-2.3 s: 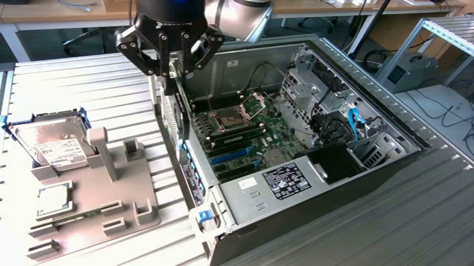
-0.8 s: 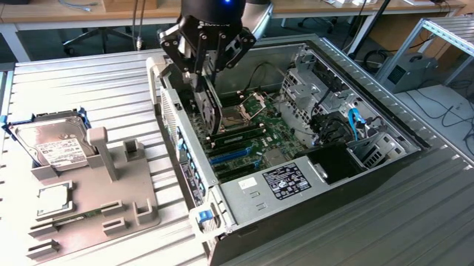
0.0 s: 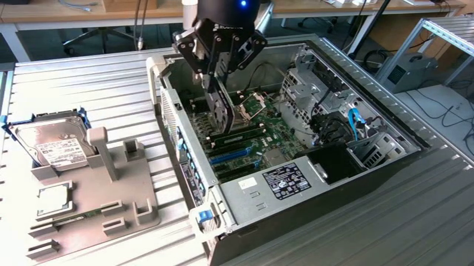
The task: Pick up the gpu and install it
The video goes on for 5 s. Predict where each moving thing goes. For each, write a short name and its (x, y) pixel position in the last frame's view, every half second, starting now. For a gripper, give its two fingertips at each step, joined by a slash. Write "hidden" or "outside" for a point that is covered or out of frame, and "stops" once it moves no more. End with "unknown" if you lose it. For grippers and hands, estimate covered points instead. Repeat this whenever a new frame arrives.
graphics card: (218, 99) (225, 98) (232, 98) (237, 100) (242, 99) (247, 99) (250, 99) (253, 99) (256, 100) (258, 101) (261, 101)
gripper: (220, 88)/(210, 89) (226, 88)/(216, 90) (232, 89)/(223, 90) (237, 89)/(229, 90) (242, 90)/(234, 91) (248, 90)/(239, 91) (252, 91)/(244, 92) (256, 92)/(248, 93) (259, 94)/(251, 95) (261, 95)/(253, 97) (264, 97)/(257, 98)

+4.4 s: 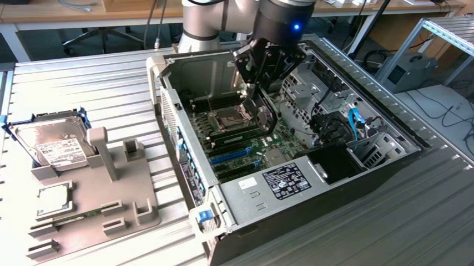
graphics card: (258, 100) (260, 101) (263, 102) (265, 102) (266, 100) (266, 98) (267, 97) (267, 95) (267, 93) stops
gripper: (261, 95)/(253, 96) (264, 96)/(256, 98) (266, 97)/(259, 98) (268, 97)/(261, 99) (271, 96)/(263, 97) (272, 95)/(264, 96) (271, 93)/(264, 94) (270, 89)/(263, 90) (269, 86)/(262, 87) stops

